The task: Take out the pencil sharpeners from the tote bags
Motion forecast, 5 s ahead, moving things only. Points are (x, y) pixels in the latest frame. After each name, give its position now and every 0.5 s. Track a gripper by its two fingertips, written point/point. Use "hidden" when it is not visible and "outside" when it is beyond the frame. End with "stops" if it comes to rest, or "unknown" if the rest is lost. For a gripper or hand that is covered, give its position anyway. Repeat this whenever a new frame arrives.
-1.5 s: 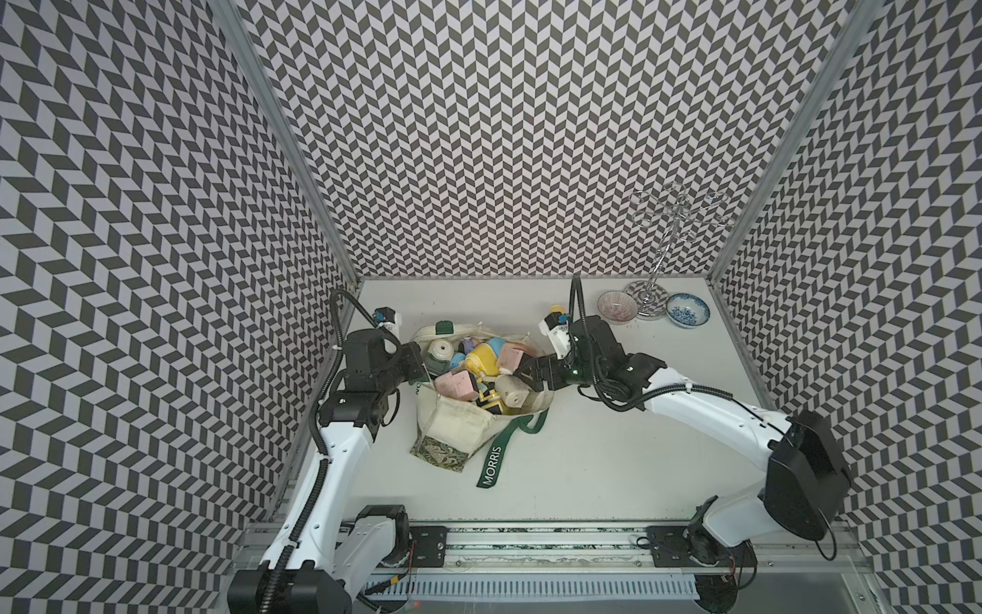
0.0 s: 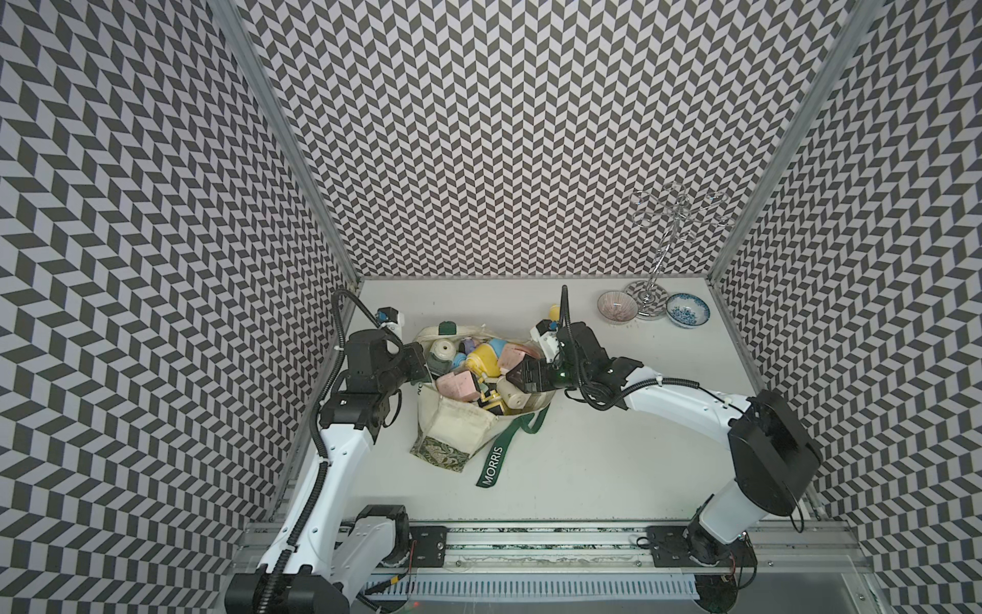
pink pencil sharpener: (513, 359) (513, 357) (513, 355) (514, 365) (494, 390) stops
right gripper: (506, 378)/(517, 358) (504, 371)/(516, 355) (502, 365)/(514, 352) (505, 385)/(519, 376) (508, 411)/(516, 391) (503, 405)/(517, 391) (499, 405)/(514, 390) (496, 404)/(511, 388) (492, 404)/(509, 387) stops

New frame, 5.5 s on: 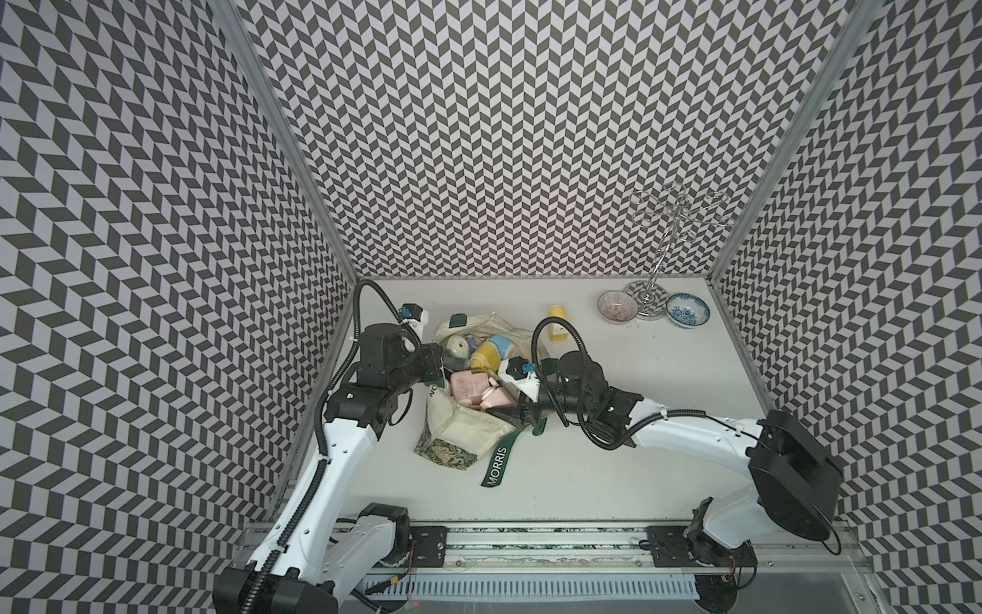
pink pencil sharpener: (497, 396) (499, 399) (499, 402) (503, 402) (507, 402) (511, 402) (543, 373) (575, 343) (583, 326) stops
right gripper: (489, 410)/(509, 393) (493, 407)/(513, 394) (482, 399)/(508, 398) (489, 402)/(512, 398) (496, 404)/(516, 398) (503, 407)/(520, 398) (535, 375)/(551, 369) (566, 343)/(583, 340) (573, 323)/(591, 322) stops

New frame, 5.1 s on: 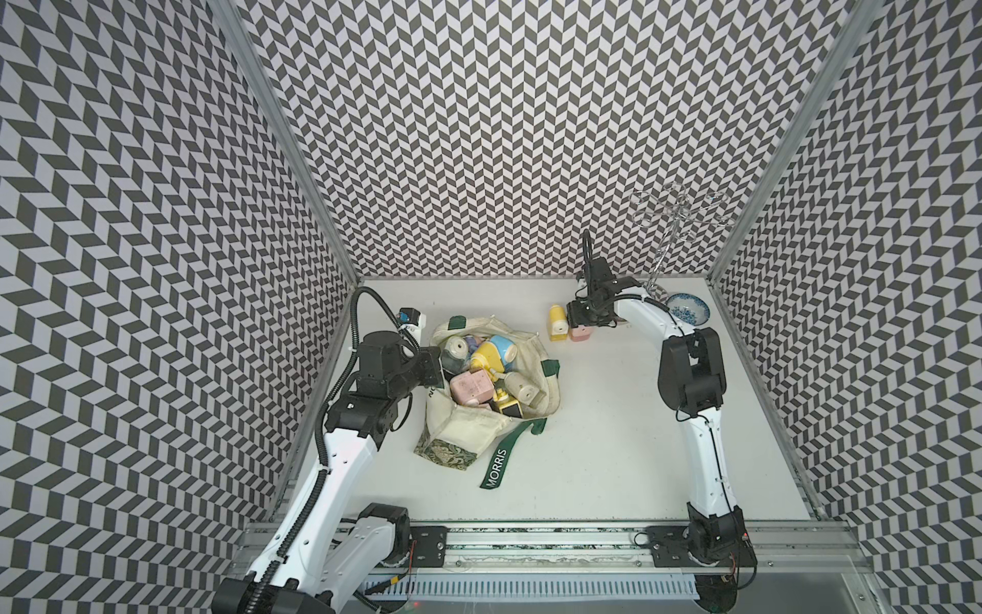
cream pencil sharpener: (522, 388) (522, 388) (522, 388) (522, 391) (520, 402) (511, 411) stops
left gripper: (440, 368)/(442, 375) (440, 368)/(442, 375) (441, 368)/(442, 374) (443, 362)/(444, 368) (446, 337)/(447, 343) (448, 320)/(450, 326) stops
right gripper: (568, 324)/(592, 322) (578, 310)/(588, 302) (554, 334)/(571, 324) (531, 359)/(546, 356) (533, 380)/(542, 379) (526, 397)/(536, 393) (516, 406)/(529, 401) (505, 409)/(522, 404) (494, 413)/(514, 407) stops

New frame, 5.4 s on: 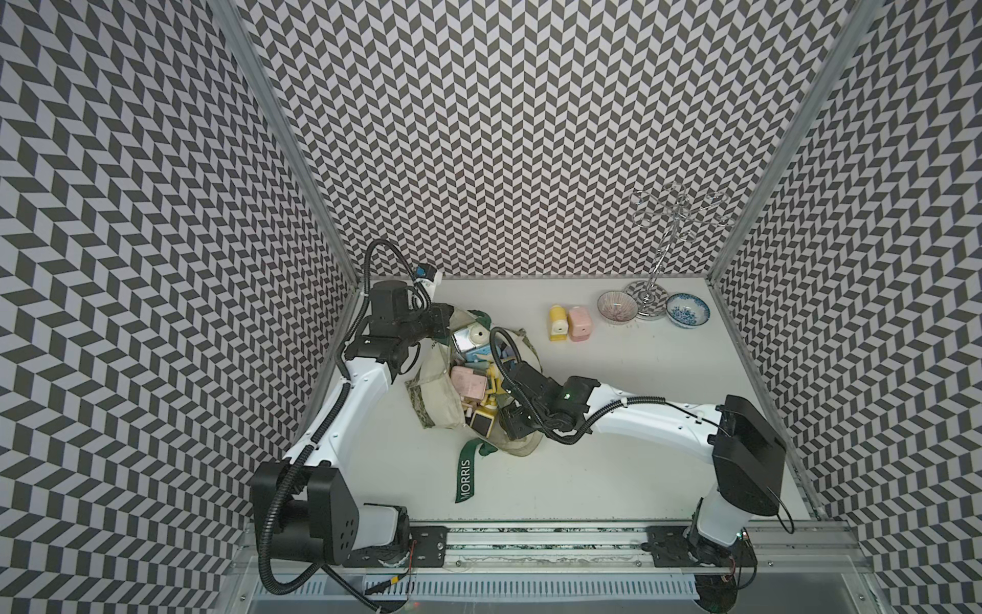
cream pencil sharpener: (509, 411) (510, 410) (512, 409) (517, 391) (548, 343) (606, 319) (610, 320) (607, 326) (614, 336) (615, 327) (604, 321)
right gripper: (499, 418)/(517, 407) (499, 417)/(517, 406) (500, 415)/(518, 405) (505, 402)/(524, 390) (535, 360)/(555, 348) (597, 326)/(612, 319) (602, 325)/(618, 318) (598, 328)/(614, 322) (604, 337)/(622, 332) (605, 328)/(621, 323) (596, 322)/(610, 316)

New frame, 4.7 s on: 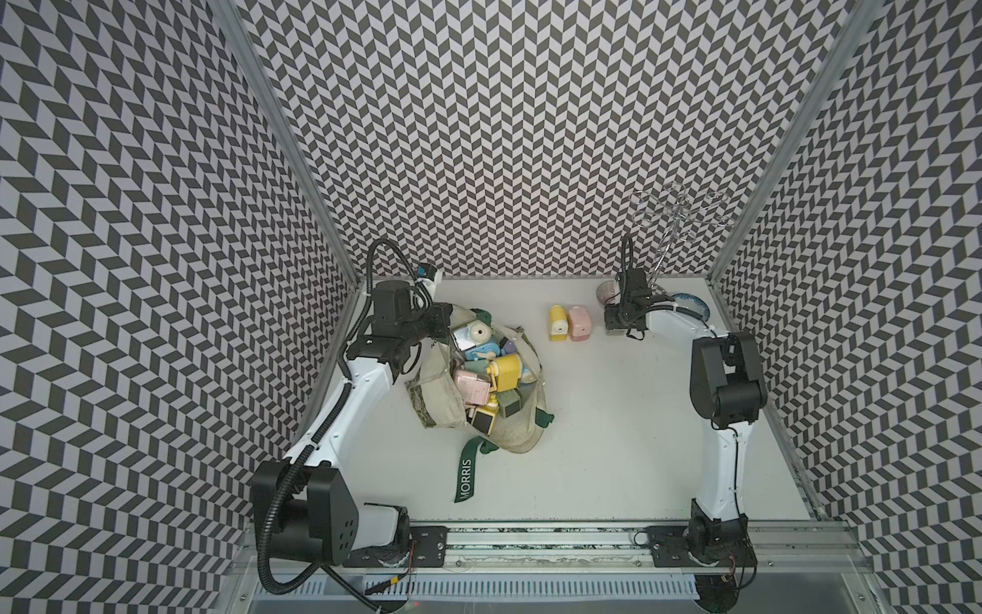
right gripper: (605, 322)/(620, 316) (592, 322)/(606, 316) (588, 323)/(605, 315) (588, 322)/(605, 313) (587, 324)/(599, 317) (561, 355)/(571, 349) (534, 386)/(544, 381) (517, 408)/(530, 399) (509, 407)/(526, 395) (497, 399)/(513, 387) (483, 403)/(494, 385)

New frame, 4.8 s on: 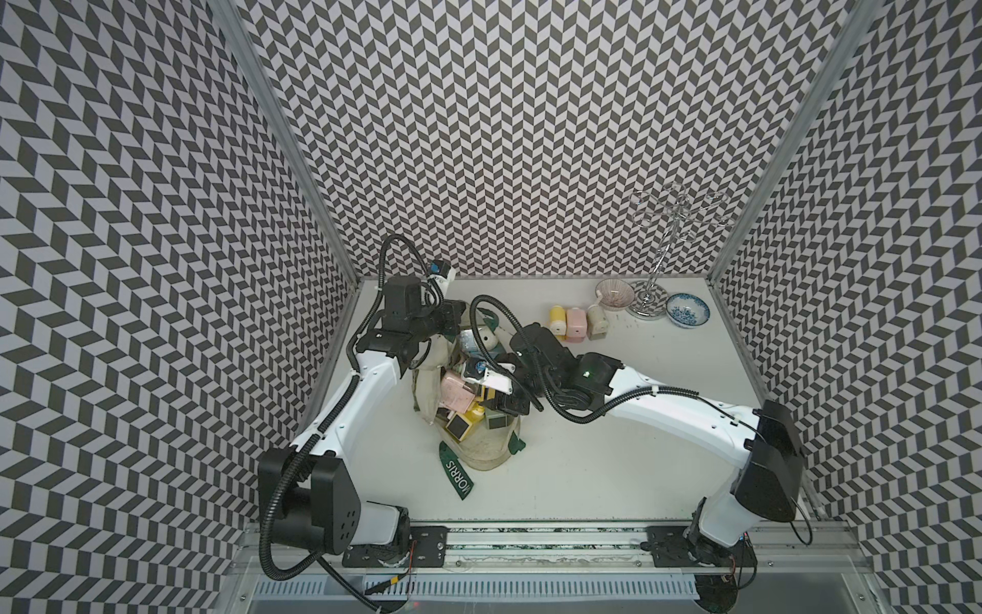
right gripper: (486, 407)/(497, 388) (478, 398)/(488, 381) (472, 392)/(483, 375) stops

